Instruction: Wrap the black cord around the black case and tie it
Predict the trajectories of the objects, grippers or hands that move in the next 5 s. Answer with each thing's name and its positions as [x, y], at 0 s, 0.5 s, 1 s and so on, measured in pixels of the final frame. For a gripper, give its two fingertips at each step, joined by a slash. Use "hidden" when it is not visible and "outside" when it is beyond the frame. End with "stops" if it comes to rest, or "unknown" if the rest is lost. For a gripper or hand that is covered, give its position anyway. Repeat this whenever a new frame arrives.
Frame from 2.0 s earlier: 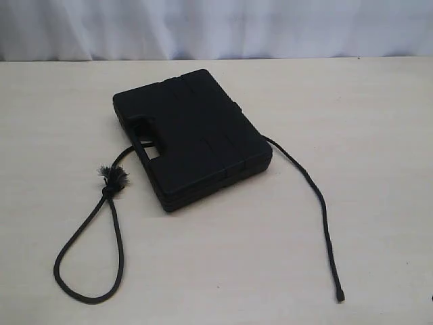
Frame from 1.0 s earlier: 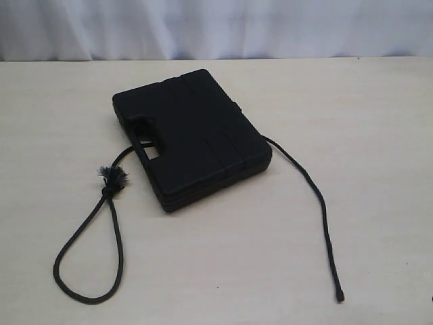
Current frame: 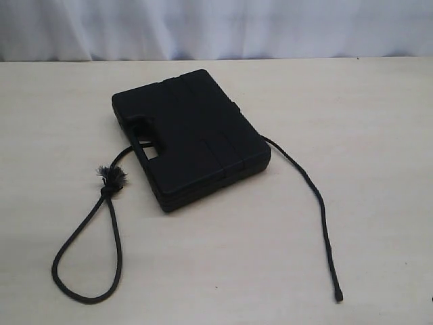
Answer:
black plastic case: [192, 139] [192, 139] [192, 139] [192, 139] [193, 144] [192, 146] [192, 146] [192, 146] [195, 146] [198, 145] [201, 144]
black cord: [186, 210] [186, 210] [186, 210] [186, 210] [192, 216] [197, 221] stops
robot's left gripper: outside outside [119, 151]/[139, 155] [131, 150]/[154, 149] [141, 136]/[151, 135] [141, 125]/[152, 123] [141, 124]/[152, 122] [142, 124]/[153, 123] [146, 124]/[157, 123] [148, 123]/[160, 121] [152, 121]/[164, 119]
robot's right gripper: outside outside outside outside outside outside [313, 123]/[316, 122] [279, 71]/[282, 67] [208, 186]/[212, 180] [146, 226]/[181, 163] [157, 218]/[187, 168]

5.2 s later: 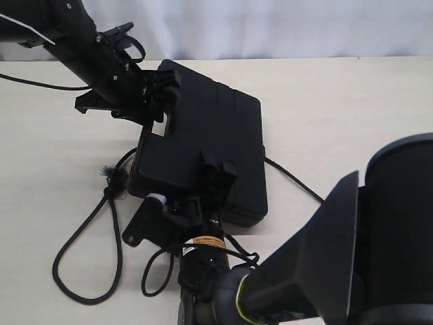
black plastic case: [202, 144] [220, 138] [238, 131] [243, 129] [240, 129] [239, 129] [239, 129] [238, 129] [237, 131] [235, 135] [235, 135]
black cord: [197, 221] [197, 221] [197, 221] [197, 221] [212, 183] [224, 155] [240, 149] [264, 144] [276, 142] stops
robot's left gripper: [153, 122]/[165, 119] [160, 113]/[173, 110] [82, 29]/[91, 63] [120, 175]/[90, 186] [128, 138]/[125, 147] [94, 110]/[99, 118] [104, 80]/[110, 86] [153, 158]/[156, 163] [192, 99]/[195, 107] stops
robot's right gripper: [174, 192]/[203, 153] [186, 178]/[209, 148] [221, 166]/[261, 149] [231, 167]/[269, 150] [230, 166]/[268, 148] [226, 164]/[265, 146] [225, 164]/[264, 146] [225, 164]/[263, 146] [226, 169]/[263, 146] [221, 177]/[287, 138] [305, 40]/[356, 33]

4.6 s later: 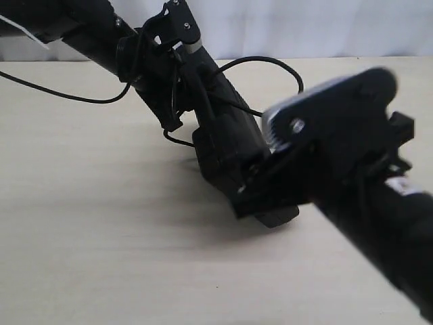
black plastic case: [235, 135] [235, 135] [231, 137] [227, 139] [223, 142] [207, 174] [206, 174] [206, 174] [206, 174] [213, 178] [218, 181]
black cord: [279, 142] [279, 142] [279, 142] [280, 142] [281, 142] [280, 149] [280, 149] [280, 150] [280, 153] [283, 159] [284, 165]
robot's left gripper: [193, 99]/[196, 107] [193, 99]/[196, 107] [193, 99]/[196, 107] [193, 99]/[196, 107] [165, 81]/[172, 110] [161, 102]/[167, 131] [199, 108]/[206, 137] [210, 135]/[212, 142] [211, 139]/[213, 145] [213, 145]/[213, 152] [209, 153]/[207, 160]
robot's right gripper: [240, 140]/[309, 109] [297, 46]/[343, 40] [276, 49]/[312, 42] [269, 87]/[293, 86] [277, 83]/[280, 83] [272, 79]/[275, 80] [272, 79]/[275, 79] [271, 79]/[275, 79] [281, 55]/[319, 52] [377, 130]/[415, 113] [370, 199]/[394, 183]

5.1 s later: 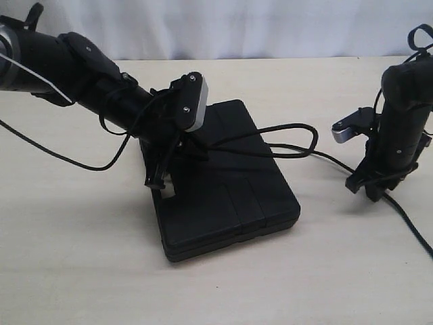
black plastic case: [219, 181] [219, 181] [219, 181] [219, 181] [219, 181] [219, 181] [219, 181] [220, 180] [226, 173] [227, 171] [227, 170]
black cord: [284, 166] [284, 169] [264, 161] [247, 155] [256, 163] [258, 162] [253, 156] [241, 135] [241, 127] [243, 128] [243, 133]
robot's left gripper: [207, 153]/[206, 160] [207, 160]/[205, 167] [193, 147]/[190, 154] [208, 129]/[203, 135] [208, 129]/[203, 135] [208, 129]/[203, 135] [208, 129]/[203, 135] [209, 121]/[205, 127] [212, 96]/[208, 102] [214, 86]/[210, 92] [214, 86]/[210, 92]
robot's right gripper: [369, 199]/[387, 187] [369, 189]/[371, 188] [291, 115]/[294, 115] [300, 127]/[319, 130] [332, 161]/[355, 160] [328, 181]/[351, 181] [311, 161]/[314, 162] [279, 90]/[281, 92] [276, 77]/[278, 79] [280, 87]/[282, 90] [278, 118]/[286, 122]

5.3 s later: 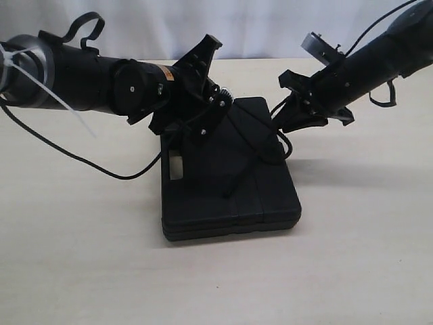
black cord: [242, 139] [248, 140] [250, 140] [250, 140] [250, 140] [250, 140] [250, 140] [250, 137] [253, 131] [258, 122] [258, 121]
robot's left gripper: [214, 87]/[210, 93] [214, 88]/[209, 94] [214, 88]/[209, 94] [213, 96]/[208, 102] [212, 98]/[208, 104] [213, 98]/[209, 104] [212, 101]/[208, 107] [215, 95]/[206, 114] [149, 34]/[167, 71] [122, 82]/[151, 108] [209, 109]/[222, 114]
robot's right gripper: [272, 126]/[281, 130] [295, 132]/[305, 135] [298, 119]/[307, 122] [258, 176]/[267, 182] [239, 171]/[253, 179] [237, 167]/[261, 186] [239, 176]/[241, 178] [240, 134]/[242, 135] [315, 38]/[318, 38] outside [341, 11]/[344, 9]

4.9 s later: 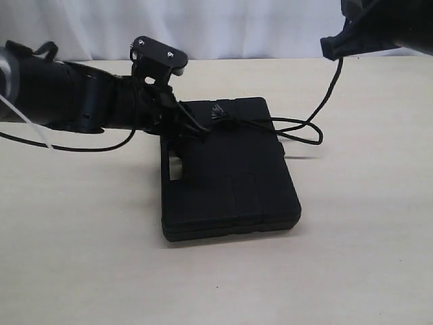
black plastic case: [227, 170] [224, 170] [222, 169] [212, 169] [178, 170] [144, 170] [116, 172] [105, 173] [104, 172] [103, 170] [102, 168]
black cord: [258, 121] [258, 121] [258, 121] [255, 122] [236, 122] [216, 122] [201, 127] [194, 144] stops
robot's left gripper: [167, 110]/[187, 122] [153, 147]/[161, 148] [157, 153]/[173, 152] [162, 155]/[173, 155] [114, 149]/[124, 148] [83, 142]/[94, 140] [65, 150]/[75, 148] [55, 156]/[65, 154] [55, 154]/[65, 152] [54, 150]/[64, 148] [54, 149]/[64, 147]
robot's right gripper: [344, 6]/[347, 4] [340, 13]/[343, 11] [339, 15]/[342, 13] [337, 19]/[340, 17] [356, 19]/[360, 17] [429, 40]/outside outside [429, 130]/[432, 130] [269, 113]/[281, 96] [217, 147]/[222, 123] [229, 117]/[230, 115]

